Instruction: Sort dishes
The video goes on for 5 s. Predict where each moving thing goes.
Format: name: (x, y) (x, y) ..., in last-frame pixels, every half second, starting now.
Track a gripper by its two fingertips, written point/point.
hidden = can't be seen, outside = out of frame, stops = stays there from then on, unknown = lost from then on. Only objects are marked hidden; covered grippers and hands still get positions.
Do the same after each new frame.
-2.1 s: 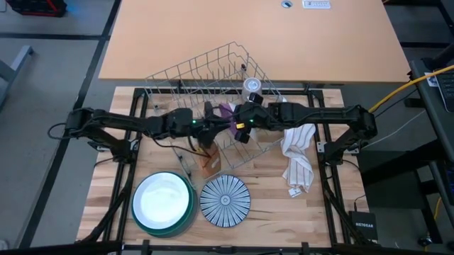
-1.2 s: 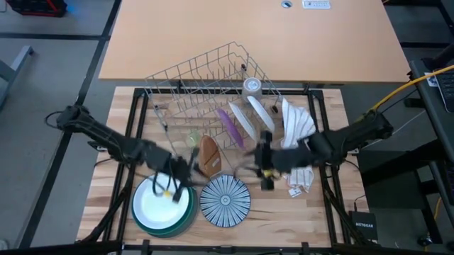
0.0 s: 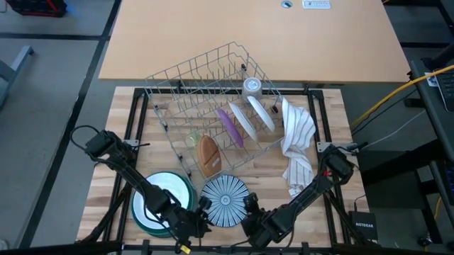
blue striped plate: (225, 201) (223, 197) (221, 191) (223, 185) (222, 192) (222, 198) (224, 204) (228, 206) (230, 210) (233, 205) (226, 177)
robot's left gripper: (214, 226)/(212, 230) (218, 215)/(216, 219) (218, 215)/(216, 219) (218, 216)/(216, 220) (217, 207)/(214, 218) (215, 208)/(212, 219) (214, 212)/(213, 214) (216, 217)/(216, 217) (220, 218)/(219, 218) (226, 215)/(226, 215) (210, 182)/(210, 182)
robot's right gripper: (248, 215)/(245, 207) (244, 208)/(242, 201) (239, 200)/(238, 197) (239, 201)/(239, 200) (238, 211)/(237, 211) (236, 216)/(236, 215) (235, 218)/(235, 218) (238, 224)/(236, 218) (247, 215)/(244, 207) (253, 186)/(252, 179) (271, 139)/(273, 130)

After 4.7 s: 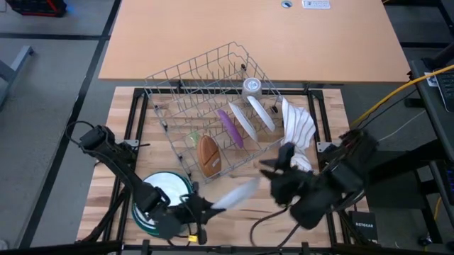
blue striped plate: (235, 196) (221, 164) (218, 151) (205, 129) (192, 120) (195, 128) (209, 135) (205, 133) (207, 133) (209, 132) (214, 134)
robot's left gripper: (225, 207)/(225, 207) (210, 174)/(210, 174) (215, 157)/(215, 157) (208, 138)/(208, 138) (185, 121)/(185, 121) (189, 132)/(189, 132) (206, 135)/(206, 135) (202, 132)/(202, 132) (203, 127)/(204, 126) stops
robot's right gripper: (260, 169)/(260, 161) (277, 115)/(280, 106) (279, 91)/(282, 83) (279, 88)/(281, 80) (277, 90)/(279, 83) (277, 93)/(279, 86) (273, 93)/(275, 87) (275, 95)/(276, 88) stops

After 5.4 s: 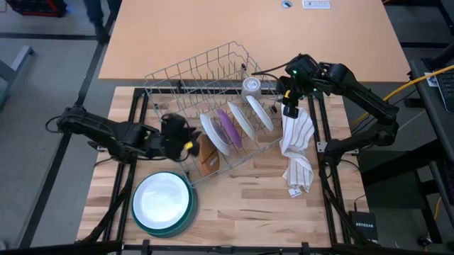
brown wooden plate: (207, 155) (207, 155) (207, 155) (207, 155) (207, 155) (208, 155) (207, 152) (206, 149) (205, 146) (207, 142) (207, 142)
robot's left gripper: (197, 129)/(201, 132) (197, 160)/(196, 166) (195, 156)/(192, 160) (197, 155)/(193, 158) (199, 151)/(196, 154) (204, 150)/(201, 152) (202, 144)/(202, 145) (202, 139)/(202, 139) (205, 137)/(205, 138) (206, 130)/(205, 130) (205, 128)/(205, 128)
robot's right gripper: (278, 101)/(279, 95) (277, 112)/(277, 106) (272, 109)/(274, 103) (270, 106)/(272, 101) stops

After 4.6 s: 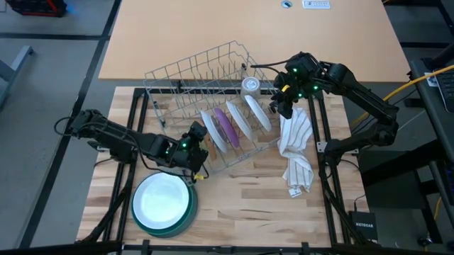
robot's left gripper: (206, 128)/(205, 129) (203, 128)/(203, 129) (203, 128)/(202, 131) (195, 127)/(194, 133) (196, 132)/(195, 138) (189, 137)/(189, 143) (180, 176)/(181, 184) (178, 221)/(178, 230) (174, 222)/(174, 230) (169, 222)/(170, 229) (166, 225)/(167, 233)
robot's right gripper: (270, 105)/(272, 100) (270, 105)/(272, 100) (270, 105)/(272, 100) (270, 106)/(272, 100) (270, 106)/(272, 100) (270, 106)/(272, 100) (266, 123)/(266, 117) (254, 154)/(253, 147) (237, 194)/(234, 186) (227, 211)/(224, 203) (223, 213)/(221, 206)

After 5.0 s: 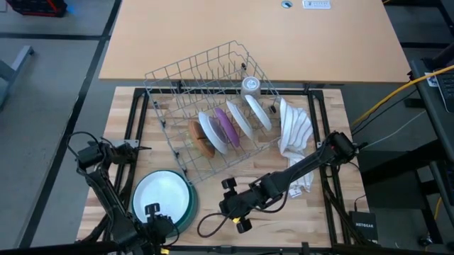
large white plate: (161, 199) (161, 197) (161, 197) (160, 196) (160, 198) (164, 203) (166, 204) (169, 204) (170, 205) stops
robot's left gripper: (166, 225)/(167, 233) (166, 219)/(167, 224) (167, 220)/(167, 224) (167, 220)/(167, 221) (164, 223)/(164, 223) (167, 227)/(167, 227) (170, 228)/(170, 228) (175, 226)/(175, 227) (177, 229)/(177, 229) (178, 230)/(178, 231) (178, 228)/(178, 234)
robot's right gripper: (223, 213)/(221, 206) (220, 215)/(218, 207) (220, 215)/(218, 208) (220, 217)/(218, 209) (209, 215)/(207, 208) (198, 221)/(194, 215) (193, 218)/(190, 212) (194, 213)/(191, 207) (197, 209)/(194, 204) (198, 209)/(196, 207) (197, 212)/(196, 211)

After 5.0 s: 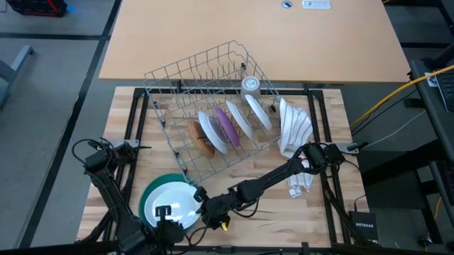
large white plate: (173, 207) (174, 206) (175, 206) (176, 207) (175, 209) (177, 211) (183, 202) (183, 145) (173, 90) (154, 82) (154, 88)
teal plate: (170, 206) (172, 207) (173, 207) (173, 210) (172, 214) stops
robot's left gripper: (178, 228)/(178, 234) (178, 223)/(177, 233) (174, 226)/(173, 228) (175, 227)/(174, 227) (173, 231)/(173, 231) (176, 234)/(176, 234) (179, 230)/(179, 230) (180, 168)/(180, 168) (180, 98)/(180, 98) (158, 86)/(158, 86) (152, 89)/(152, 89)
robot's right gripper: (197, 212)/(196, 211) (198, 214)/(197, 213) (198, 217)/(198, 216) (197, 215)/(194, 210) (198, 212)/(195, 207) (204, 198)/(202, 193) (226, 176)/(225, 169) (248, 139)/(248, 129) (248, 110)/(247, 100) (250, 96)/(249, 87) (241, 97)/(241, 88)

